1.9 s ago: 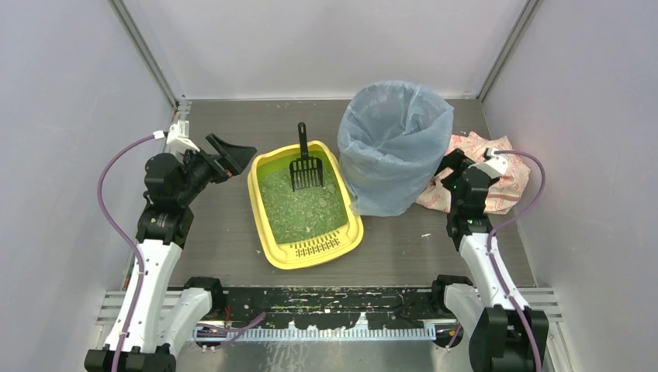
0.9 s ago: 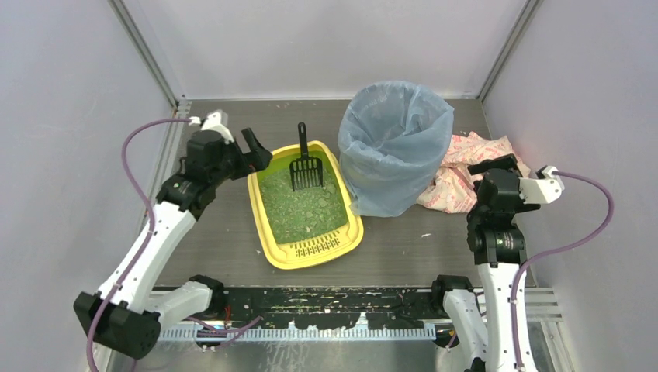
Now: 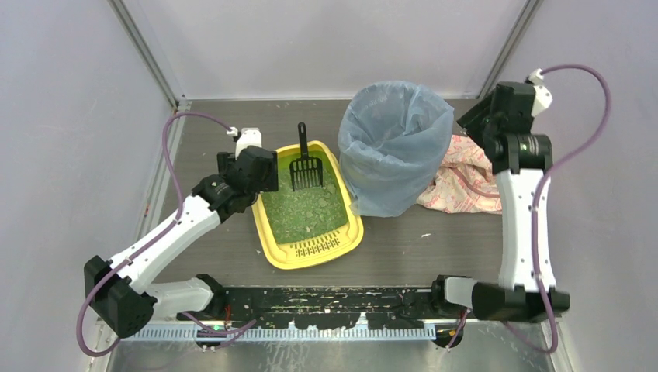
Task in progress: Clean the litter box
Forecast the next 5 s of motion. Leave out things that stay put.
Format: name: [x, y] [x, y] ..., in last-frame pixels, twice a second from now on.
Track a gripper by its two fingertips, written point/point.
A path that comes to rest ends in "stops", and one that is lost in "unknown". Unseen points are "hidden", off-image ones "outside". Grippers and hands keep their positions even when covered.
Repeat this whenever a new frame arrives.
bin lined with blue bag: [394, 147] [395, 147] [396, 150] [397, 154] [402, 159] stops
robot's left gripper: [235, 177]/[268, 175] [233, 181]/[266, 179] [231, 183]/[264, 181] [231, 184]/[264, 182] [231, 185]/[264, 183] [233, 190]/[265, 185] [233, 201]/[253, 187] [235, 209]/[245, 192] [240, 204]/[247, 189] [244, 207]/[249, 195] [248, 200]/[251, 194]
robot's right gripper: [466, 120]/[480, 134] [447, 132]/[469, 146] [424, 139]/[443, 148] [438, 154]/[440, 154] [450, 170]/[454, 171] [445, 156]/[478, 172] [415, 145]/[442, 151] [395, 141]/[418, 142] [308, 140]/[334, 134] [286, 159]/[299, 154] [287, 172]/[300, 167]

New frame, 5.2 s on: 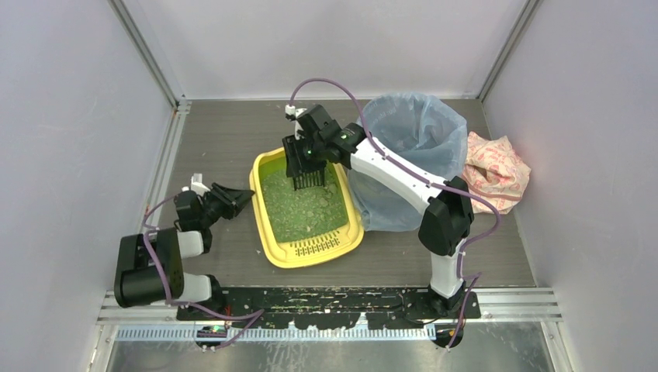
yellow litter box: [305, 204] [307, 204] [307, 203] [294, 199] [285, 196] stops
robot's left gripper: [251, 196]/[253, 192] [256, 190]/[256, 189] [255, 189]/[255, 188] [243, 175]/[243, 175] [230, 163]/[230, 162] [224, 165]/[225, 159] [209, 187]/[221, 170] [219, 210]/[235, 196] [224, 203]/[240, 190] [271, 215]/[289, 215] [288, 252]/[308, 257]
robot's right gripper: [288, 175]/[301, 170] [292, 181]/[305, 176] [293, 182]/[306, 177] [294, 179]/[307, 174] [295, 176]/[307, 171] [291, 165]/[309, 158] [305, 158]/[328, 151] [319, 186]/[341, 180] stops

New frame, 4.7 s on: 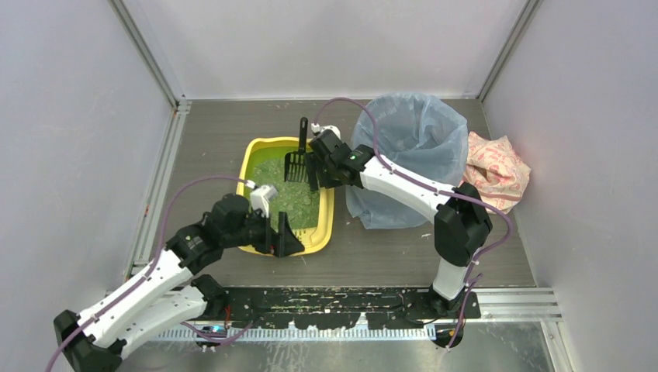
yellow litter box: [284, 195] [284, 195] [284, 195] [284, 192] [283, 185] [285, 173] stops
black slotted litter scoop: [300, 155] [300, 155] [300, 155] [300, 152] [302, 146] [305, 137] [305, 135] [305, 135] [306, 140] [308, 142] [312, 144]
robot's left gripper: [284, 240]/[303, 245] [290, 260]/[309, 265] [292, 267]/[312, 274] [291, 268]/[312, 275] [283, 257]/[307, 262] [285, 243]/[308, 247] [290, 227]/[314, 233] [262, 212]/[288, 216] [247, 210]/[274, 212] [250, 213]/[277, 216] [253, 216]/[280, 219]
robot's right gripper: [314, 185]/[336, 180] [314, 186]/[336, 182] [314, 187]/[335, 183] [313, 185]/[334, 181] [314, 182]/[336, 178] [311, 170]/[335, 167] [311, 156]/[336, 154] [302, 120]/[326, 119] [305, 111]/[327, 111] [311, 110]/[318, 110] [312, 111]/[317, 111]

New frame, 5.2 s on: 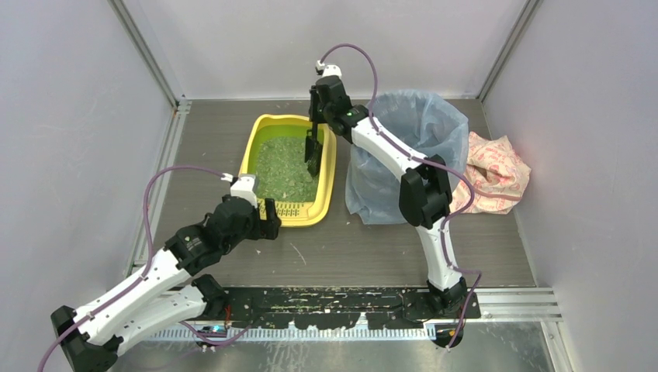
black slotted litter scoop: [314, 145] [299, 147] [300, 148] [290, 152] [291, 160] [302, 193] [314, 219] [318, 227] [315, 233] [312, 240] [335, 270]
robot's left gripper: [253, 217]/[280, 220] [249, 216]/[275, 218] [245, 214]/[271, 214] [233, 195]/[263, 195] [239, 192]/[268, 196] [280, 178]/[302, 190] [304, 192]/[314, 203] [314, 198]/[317, 201] [312, 204]/[317, 210] [316, 208]/[317, 209] [299, 200]/[300, 201]
robot's right gripper: [311, 112]/[316, 111] [296, 113]/[300, 113] [294, 116]/[298, 115] [281, 117]/[284, 116] [280, 120]/[283, 118] [293, 154]/[296, 152] [300, 178]/[302, 176] [299, 192]/[301, 189] [292, 194]/[294, 192] [295, 199]/[299, 191] [294, 190]/[304, 178]

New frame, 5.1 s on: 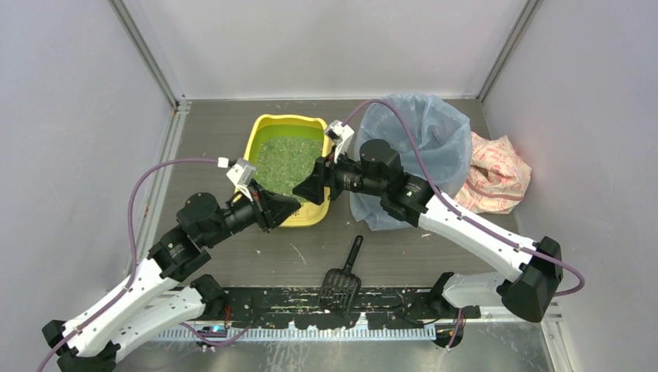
black slotted litter scoop: [342, 280] [342, 280] [342, 280] [342, 280] [342, 280] [339, 279] [334, 278] [312, 268] [277, 244] [263, 224] [266, 221]
robot's left gripper: [299, 200]/[302, 203] [317, 222]/[334, 237] [336, 231]/[356, 244] [342, 233]/[365, 244] [345, 243]/[366, 254] [345, 247]/[362, 256] [349, 252]/[353, 254] [343, 241]/[348, 244] [279, 202]/[284, 206] [274, 184]/[278, 192] [295, 196]/[296, 208]
robot's right gripper: [294, 189]/[306, 179] [327, 164]/[347, 159] [355, 151]/[375, 149] [365, 155]/[387, 152] [366, 156]/[389, 154] [365, 157]/[389, 155] [365, 159]/[388, 157] [363, 161]/[387, 158] [345, 172]/[367, 162] [317, 195]/[323, 177] [328, 170]/[316, 160]

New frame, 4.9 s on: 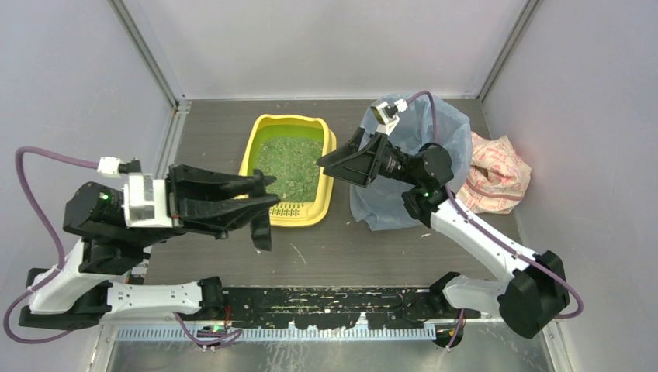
black slotted litter scoop: [260, 218] [292, 213] [307, 193] [291, 202] [306, 198] [309, 187] [301, 172] [288, 148] [280, 155] [282, 174] [285, 182]
robot's left gripper: [283, 183]/[285, 195] [318, 199]/[317, 212] [352, 140]/[350, 150] [315, 182]/[310, 194] [335, 178]/[330, 188] [332, 158]/[328, 169] [325, 147]/[318, 170] [240, 122]/[262, 159] [248, 122]/[283, 137] [235, 129]/[266, 150] [249, 172]/[271, 196]
robot's right gripper: [324, 167]/[318, 159] [330, 199]/[310, 181] [328, 216]/[306, 195] [319, 205]/[300, 184] [316, 201]/[297, 183] [305, 196]/[295, 188] [299, 188]/[297, 186] [292, 162]/[291, 161] [286, 175]/[286, 173] [289, 187]/[289, 186] [298, 198]/[298, 196]

